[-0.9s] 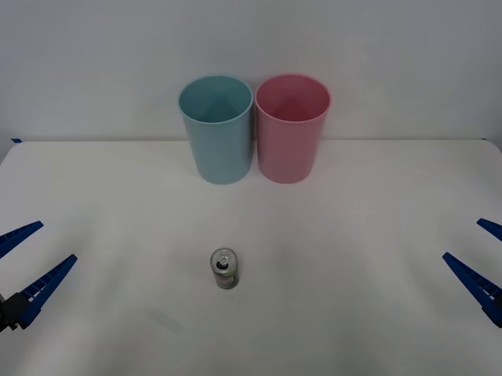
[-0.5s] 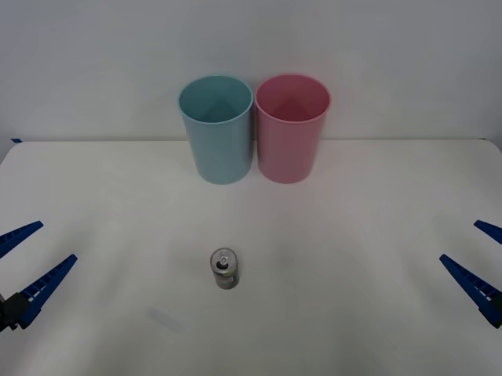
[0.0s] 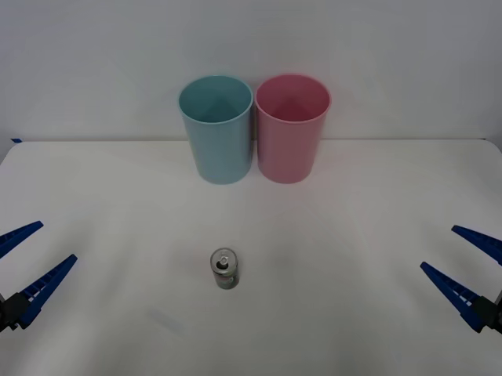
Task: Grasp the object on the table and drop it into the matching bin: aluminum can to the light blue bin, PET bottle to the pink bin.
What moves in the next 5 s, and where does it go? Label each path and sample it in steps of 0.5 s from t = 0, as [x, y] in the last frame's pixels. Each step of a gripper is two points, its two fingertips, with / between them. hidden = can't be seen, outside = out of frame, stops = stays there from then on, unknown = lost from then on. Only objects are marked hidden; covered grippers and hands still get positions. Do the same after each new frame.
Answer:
black aluminum soda can: [225, 268] [225, 268] [225, 268] [225, 268] [225, 268] [225, 268] [225, 268] [225, 268] [232, 265] [240, 261] [256, 261]
robot's right gripper: [429, 265]/[457, 231] [398, 275]/[424, 234] [356, 277]/[376, 234] [318, 280]/[338, 238] [274, 284]/[297, 242] [236, 289]/[262, 248] [212, 290]/[238, 251] [205, 287]/[232, 249] [217, 268]/[224, 258] [226, 258]/[228, 256] [243, 260]/[246, 257]

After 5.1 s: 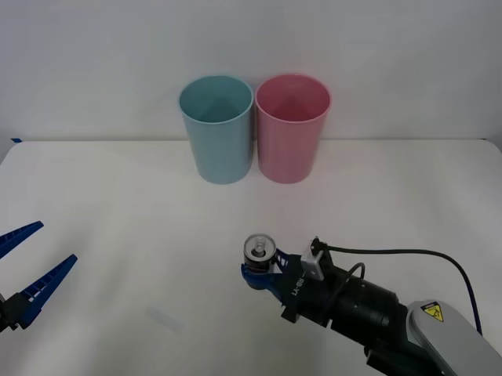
black aluminum soda can: [260, 262] [285, 220] [291, 157] [287, 84] [256, 46] [220, 40] [208, 53] [217, 114] hidden hidden hidden
robot's right gripper: [246, 259]/[248, 256] [271, 223]/[273, 221] [282, 147]/[284, 145] [276, 75]/[279, 74] [243, 42]/[246, 42] [207, 37]/[210, 36] [198, 42]/[201, 41] [186, 45]/[222, 35] [193, 47]/[236, 33] [219, 83]/[257, 59] [261, 139]/[293, 105]

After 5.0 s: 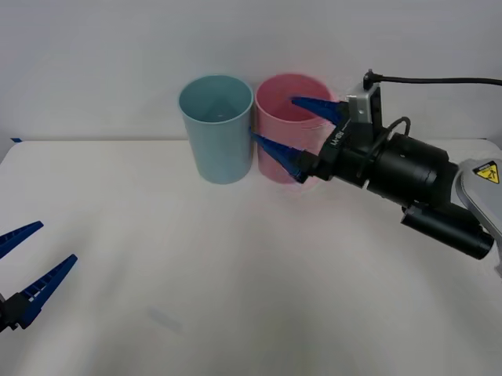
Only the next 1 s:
robot's right gripper: [261, 139]/[293, 105] [315, 185]/[344, 140] [373, 234]/[401, 189]

